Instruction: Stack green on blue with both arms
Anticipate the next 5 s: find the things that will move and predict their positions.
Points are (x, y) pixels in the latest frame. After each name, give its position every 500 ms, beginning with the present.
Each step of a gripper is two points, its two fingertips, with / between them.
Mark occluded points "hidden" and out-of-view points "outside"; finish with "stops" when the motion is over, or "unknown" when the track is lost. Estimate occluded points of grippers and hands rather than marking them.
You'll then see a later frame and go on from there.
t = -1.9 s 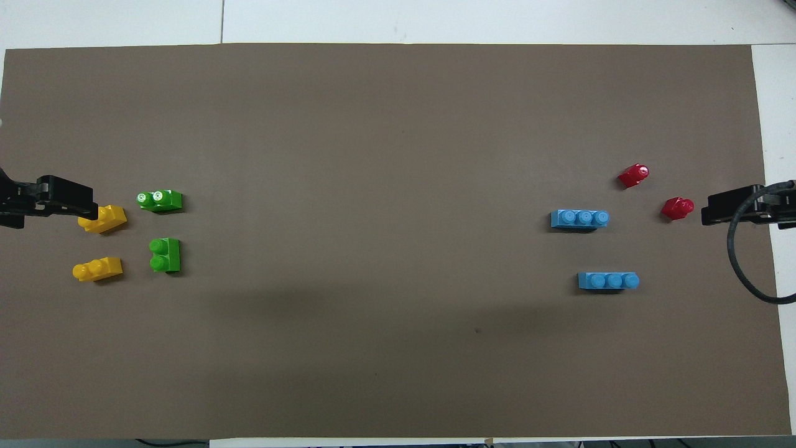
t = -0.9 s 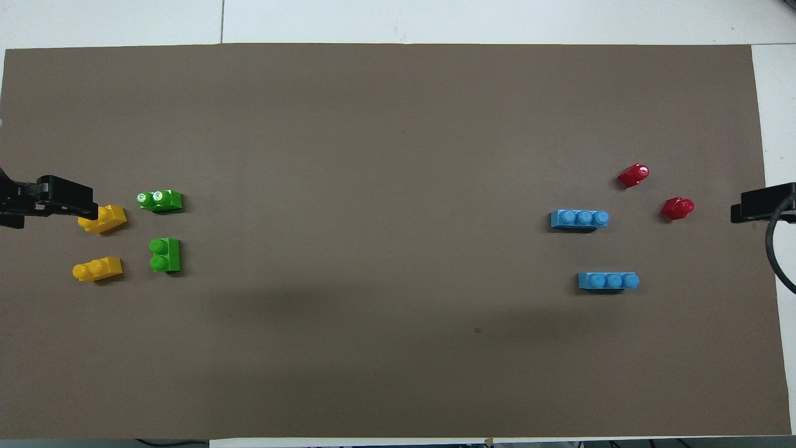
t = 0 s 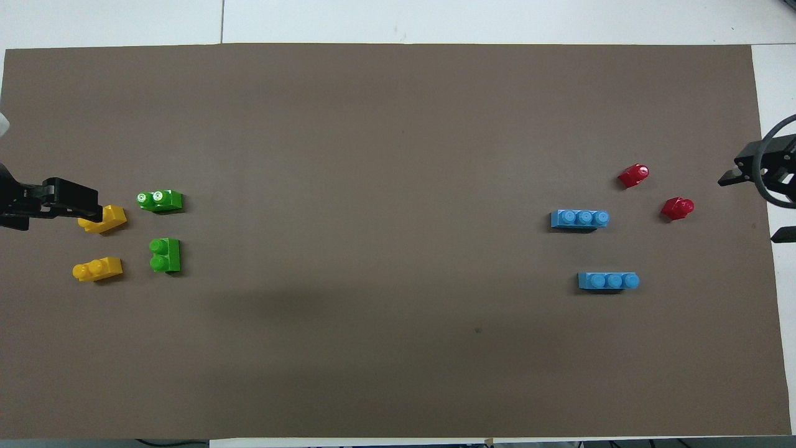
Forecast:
green two-stud brick: (165, 255) (165, 255) (165, 255) (165, 255) (165, 255) (165, 255) (165, 255) (166, 255) (168, 252) (175, 231) (190, 223)
robot's left gripper: (94, 213)/(25, 221) (121, 229)/(57, 237) (129, 234)/(68, 243) (158, 244)/(105, 253) (165, 239)/(117, 249) (173, 238)/(128, 248) (180, 241)/(136, 251) (178, 243)/(146, 251) (174, 243)/(158, 247) (177, 216)/(160, 220) (195, 208)/(180, 216)
robot's right gripper: (778, 232)/(727, 180) (734, 249)/(709, 187) (700, 246)/(680, 190) (657, 234)/(643, 184) (638, 229)/(630, 182) (621, 237)/(614, 191) (613, 237)/(607, 192) (604, 241)/(599, 199) (594, 242)/(590, 200) (590, 239)/(588, 200) (586, 230)/(585, 214)

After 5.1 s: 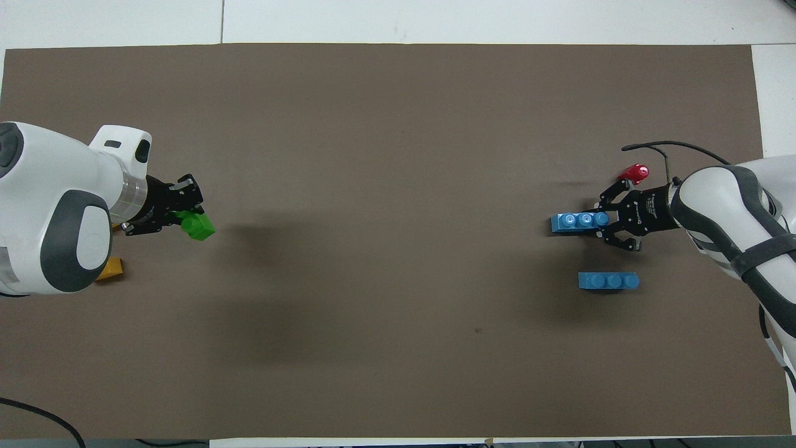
green two-stud brick: (194, 223) (241, 218) (268, 216) (295, 210) (301, 203) (332, 221) (351, 233) (368, 232) (374, 232) hidden hidden
blue three-stud brick: (581, 221) (553, 199) (459, 193) (398, 225) (389, 238) stops
robot's left gripper: (198, 207)/(183, 218) (244, 203)/(234, 218) (261, 202)/(256, 220) (288, 197)/(288, 215) (290, 194)/(292, 212) (323, 210)/(323, 228) (344, 224)/(344, 241) (367, 224)/(368, 241) (366, 221)/(367, 238) (365, 220)/(366, 237) (369, 226)/(371, 242)
robot's right gripper: (586, 230)/(585, 214) (565, 203)/(564, 186) (461, 203)/(462, 186) (410, 233)/(410, 216) (398, 245)/(397, 229) stops

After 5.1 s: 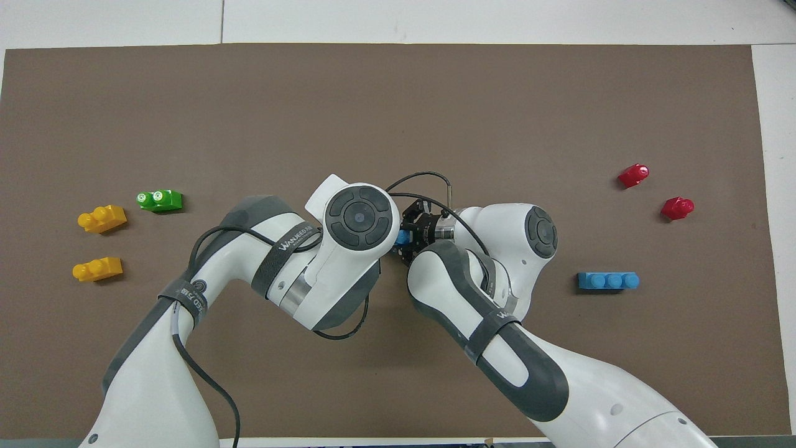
robot's left gripper: (369, 226)/(370, 243) (368, 225)/(370, 246) (363, 211)/(369, 257) (322, 185)/(332, 233) (247, 164)/(242, 216) (137, 159)/(109, 210) (123, 207)/(69, 241) (116, 216)/(59, 244) (88, 204)/(23, 224) (96, 205)/(31, 219) (98, 202)/(32, 213)
robot's right gripper: (395, 245)/(395, 229) (395, 245)/(395, 229) (395, 245)/(395, 229) (398, 247)/(399, 220) (405, 249)/(407, 210) (446, 225)/(448, 181) (533, 192)/(515, 146) (630, 205)/(584, 178) (720, 232)/(653, 228) (744, 210)/(679, 211) (750, 209)/(684, 208)

